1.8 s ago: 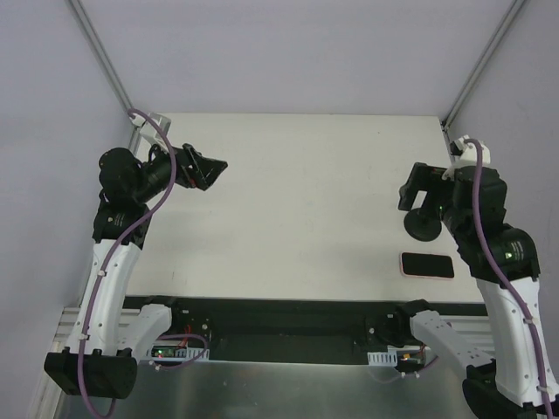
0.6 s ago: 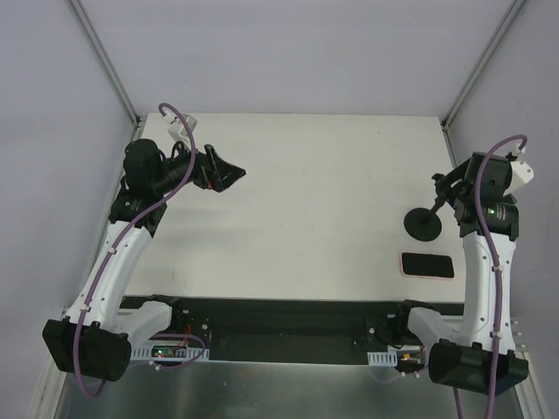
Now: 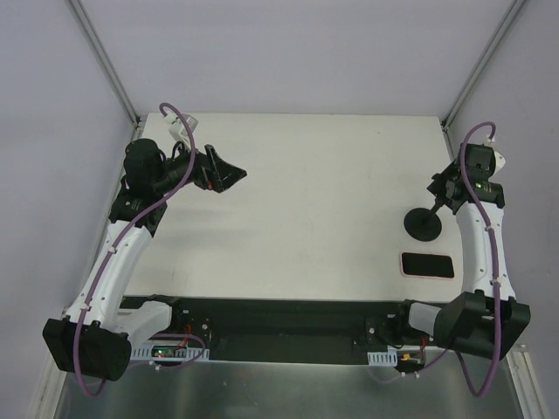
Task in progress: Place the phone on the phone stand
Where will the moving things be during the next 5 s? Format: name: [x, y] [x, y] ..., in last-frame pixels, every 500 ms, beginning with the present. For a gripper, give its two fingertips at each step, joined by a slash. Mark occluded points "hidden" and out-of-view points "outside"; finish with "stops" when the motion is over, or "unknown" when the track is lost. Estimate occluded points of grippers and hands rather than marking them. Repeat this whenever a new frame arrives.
black phone stand: [428, 210] [358, 216] [301, 226] [288, 232] stops
phone in pink case: [427, 265] [427, 265] [427, 265] [427, 265] [427, 265] [427, 265] [427, 265] [426, 261] [413, 247] [400, 233] [396, 232]
robot's right gripper: [437, 190]/[448, 199] [398, 186]/[404, 187] [301, 221]/[304, 217] [292, 219]/[295, 214] [294, 223]/[312, 201] [394, 183]/[416, 206] [432, 251]/[436, 281] [424, 249]/[430, 277] [408, 239]/[419, 261] [385, 229]/[405, 243] [384, 228]/[404, 242]

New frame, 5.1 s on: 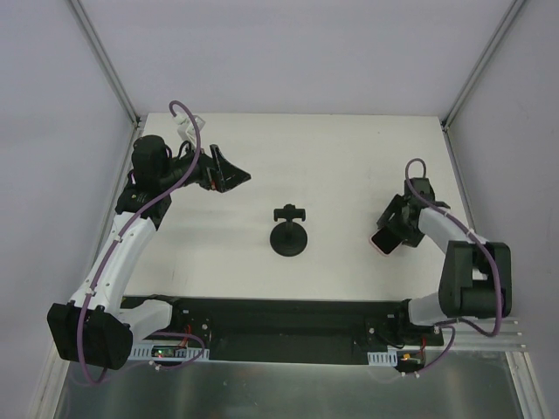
phone in pink case: [395, 232] [356, 191] [304, 190] [285, 195] [284, 198] [283, 206] [290, 233] [292, 240] [293, 243] [293, 242] [286, 237]
robot's left gripper: [233, 167]/[250, 174] [256, 173]/[266, 184] [263, 175]/[270, 189] [269, 184]/[271, 190] [272, 189]/[273, 192] [272, 193]/[272, 195] [279, 217]/[279, 219] [284, 220]/[283, 224] [291, 224]/[291, 229] stops
robot's right gripper: [381, 227]/[402, 240] [341, 198]/[366, 190] [279, 207]/[302, 186] [275, 209]/[297, 188] [272, 210]/[294, 189] [279, 218]/[307, 191] [289, 234]/[304, 213] [285, 243]/[285, 241] [285, 250]/[285, 248] [286, 246]/[286, 244] [283, 249]/[285, 239]

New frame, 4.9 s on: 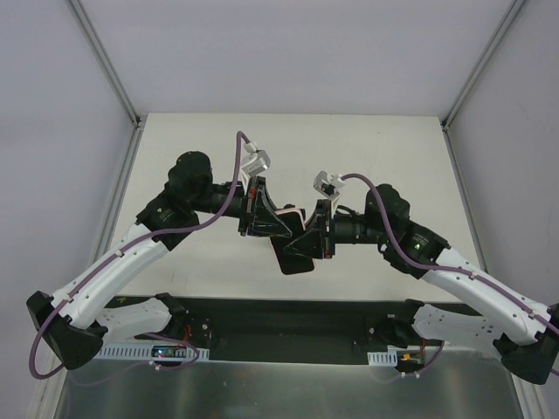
black phone stand: [288, 230] [288, 230] [288, 230] [288, 231] [287, 232] [286, 237] [286, 236] [286, 237] [280, 230] [275, 229] [272, 227]
phone in pink case: [292, 242] [246, 204] [239, 209] [257, 214] [282, 228] [305, 230] [301, 220] [301, 221] [292, 214] [281, 210] [278, 206]
robot's left gripper: [293, 229]/[293, 230] [245, 192]/[247, 194] [236, 198]/[238, 200] [256, 202]/[258, 204] [281, 216]/[281, 219] [310, 223]/[309, 226] [305, 209]/[304, 211] [307, 209]/[306, 212] [297, 203]/[297, 205] [273, 196]/[275, 198] [279, 199]/[282, 201]
robot's right gripper: [283, 247]/[284, 243] [303, 221]/[331, 210] [299, 215]/[312, 211] [301, 216]/[306, 214] [305, 215]/[305, 214] [302, 217]/[303, 217] [302, 216]/[303, 216] [303, 215]/[304, 215] [301, 210]/[301, 210] [295, 207]/[296, 207] [301, 213]/[301, 213]

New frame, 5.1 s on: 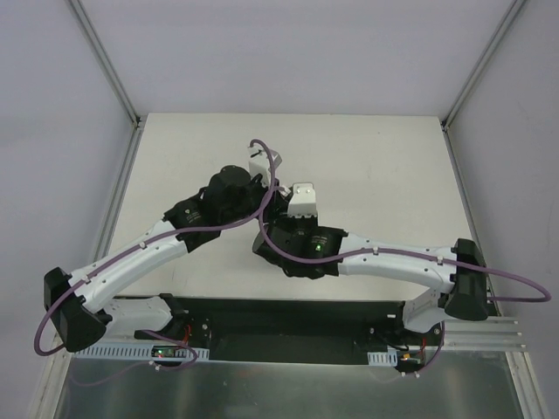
black phone stand: [272, 227] [259, 211] [265, 223] [273, 238] [278, 244] [279, 244] [279, 244] [279, 244] [279, 244] [279, 244] [293, 230]
phone in pink case: [277, 205] [267, 186] [269, 212] [275, 226] [279, 230] [279, 230] [279, 228] [279, 227] [279, 227] hidden hidden
robot's left gripper: [281, 200]/[284, 201] [263, 179]/[266, 180] [271, 200]/[273, 202] [282, 222]/[282, 225] [284, 221]/[285, 224] [282, 212]/[283, 226] [228, 165]/[253, 193] [191, 161]/[227, 171] [193, 162]/[229, 172] stops
robot's right gripper: [301, 218]/[301, 218] [290, 228]/[307, 224] [282, 237]/[297, 213] [273, 238]/[278, 220] [277, 240]/[279, 234] [274, 240]/[290, 221] [283, 232]/[312, 221] [267, 223]/[302, 219] [258, 220]/[294, 216] [264, 210]/[297, 213] [272, 204]/[302, 203]

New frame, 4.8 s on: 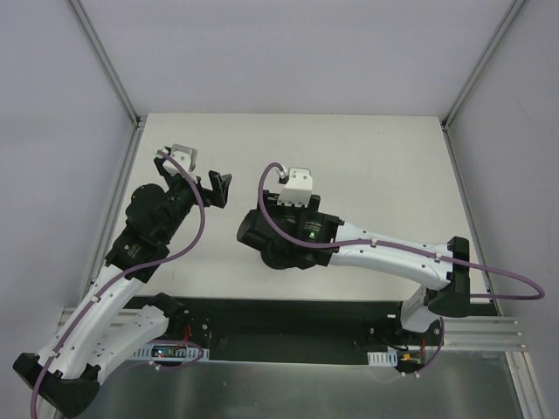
black phone stand: [279, 244] [316, 207] [369, 162] [404, 125] [407, 120] [409, 116] [400, 120] [395, 120] stops
robot's left gripper: [196, 162]/[230, 173] [196, 164]/[231, 176] [201, 166]/[235, 178] [206, 168]/[239, 179] [210, 170]/[242, 181] [213, 171]/[244, 183] [210, 168]/[242, 181] [210, 168]/[242, 182] [219, 171]/[249, 186] stops
robot's right gripper: [268, 208]/[298, 211] [308, 169]/[337, 171] [372, 113]/[398, 118] [416, 75]/[440, 79] [420, 66]/[444, 69] [419, 66]/[449, 69] [438, 89]/[471, 97] [420, 82]/[452, 89] [411, 127]/[422, 134] [414, 143]/[415, 143] [411, 144]/[411, 145]

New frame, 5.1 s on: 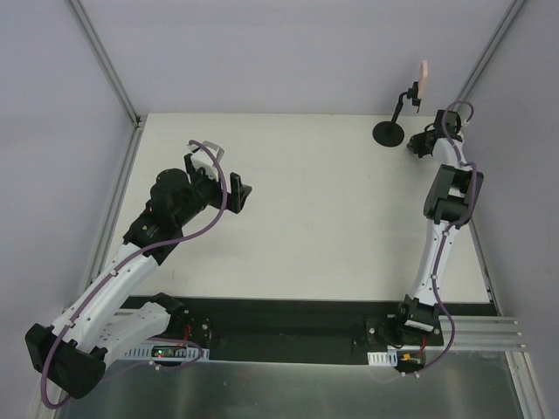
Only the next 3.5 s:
black phone stand: [395, 120] [389, 116] [387, 113] [386, 113] [382, 112] [373, 112] stops
phone in pink case: [422, 86] [415, 84] [412, 82] [410, 81] [402, 78] [386, 79] [383, 83] [383, 83]
robot's right gripper: [409, 145]/[410, 146] [392, 137]/[392, 138] [390, 130]/[391, 132] [409, 102]/[409, 102] [391, 93]/[391, 94] [371, 97]/[371, 98] [375, 109]/[377, 110] [384, 128]/[398, 132]

